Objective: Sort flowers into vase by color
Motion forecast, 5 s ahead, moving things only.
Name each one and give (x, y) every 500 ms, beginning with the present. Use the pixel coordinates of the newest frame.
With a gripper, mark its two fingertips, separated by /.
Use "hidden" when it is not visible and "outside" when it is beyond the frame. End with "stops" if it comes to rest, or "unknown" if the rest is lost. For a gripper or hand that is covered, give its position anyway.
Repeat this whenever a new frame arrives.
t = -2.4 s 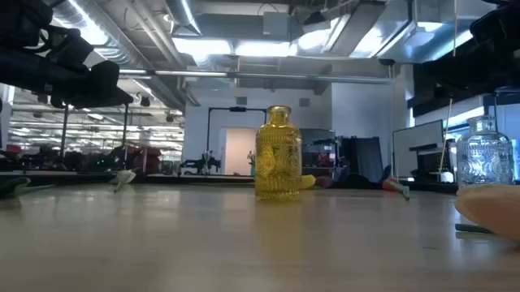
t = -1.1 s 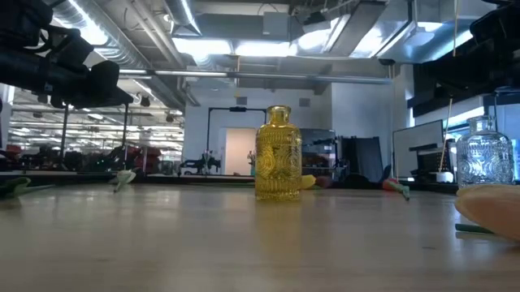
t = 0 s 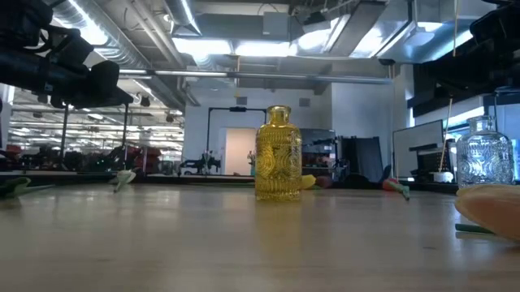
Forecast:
peach tulip with green stem: (123, 179) (123, 179) (123, 179) (123, 179) (123, 179) (131, 176) (146, 170) (183, 141) (233, 73) (257, 38) (274, 22)
robot's left gripper: (123, 102)/(133, 101) (142, 79)/(145, 64) (149, 74)/(151, 57) (139, 127)/(154, 123) (126, 164)/(143, 163) (113, 182)/(130, 182) (133, 187)/(135, 187) (202, 133)/(202, 132) (259, 55)/(259, 55) outside outside
robot's right gripper: (418, 65)/(417, 66) (418, 65)/(417, 66) (418, 65)/(417, 66) (418, 65)/(417, 66) (418, 65)/(417, 66) (418, 65)/(417, 66) (419, 65)/(417, 66) (419, 65)/(417, 66) (421, 30)/(420, 32) outside outside

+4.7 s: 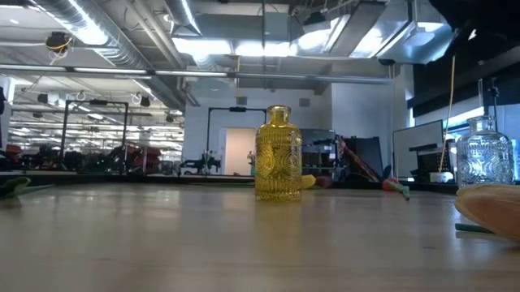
peach tulip with green stem: (263, 34) (275, 26) (280, 33) (284, 30) (290, 21) hidden (426, 21) (448, 36) (453, 43) (456, 45) (471, 45)

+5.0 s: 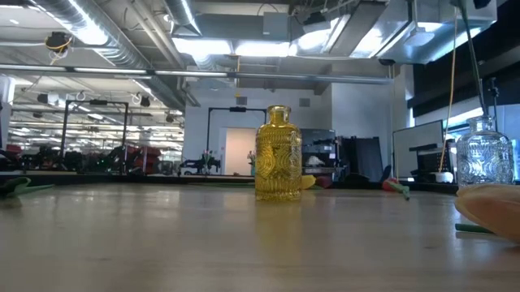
peach tulip with green stem: (471, 45) (467, 58) (462, 71) (460, 76) stops
peach tulip with green stem: (491, 209) (491, 209) (491, 209) (491, 209) (491, 209) (491, 209) (491, 209) (491, 209) (485, 174) (471, 84) hidden
peach tulip with green stem: (484, 230) (484, 230) (484, 230) (484, 230) (484, 230) (484, 230) (484, 230) (484, 230) (482, 228) (478, 223) (439, 217)
robot's right gripper: outside outside/(448, 2) (481, 7)/(468, 26) outside/(479, 11) outside outside outside outside outside outside outside

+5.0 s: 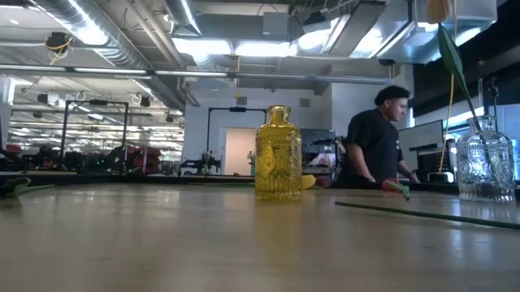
peach tulip with green stem: hidden (496, 10) (482, 48) (478, 58) (476, 60) (476, 71) (471, 73) (461, 75) stops
robot's right gripper: outside outside outside outside outside outside/(480, 3) outside outside outside outside outside

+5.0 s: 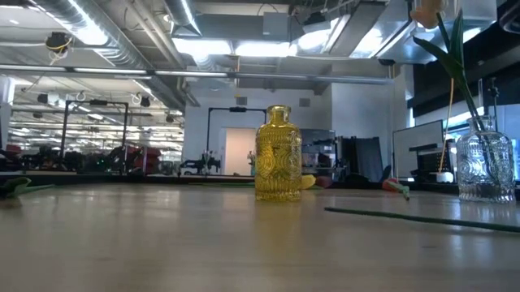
peach tulip with green stem: (433, 221) hidden hidden hidden hidden (475, 14) hidden hidden hidden (497, 60) (496, 67)

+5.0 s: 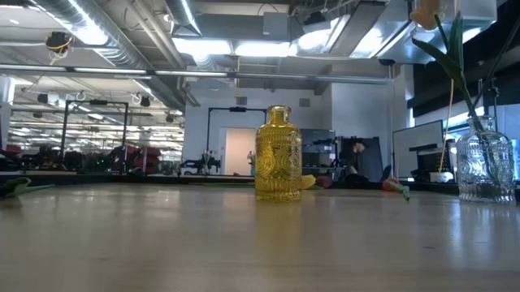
peach tulip with green stem: (457, 78) (453, 82) (450, 83) (450, 82) (449, 83) (449, 84) (450, 87) (450, 89) stops
peach tulip with green stem: (461, 76) (460, 80) (459, 81) (458, 81) (457, 82) (457, 83) (457, 87) (458, 91) stops
peach tulip with green stem: (496, 67) (494, 77) (494, 83) (494, 84) (495, 85) (495, 84) (489, 81) (484, 77) stops
robot's left gripper: outside outside outside outside outside outside outside outside outside (243, 67)/(246, 62) (236, 135)/(241, 131)
robot's right gripper: outside outside outside outside outside outside outside (490, 4)/(511, 9) outside outside outside

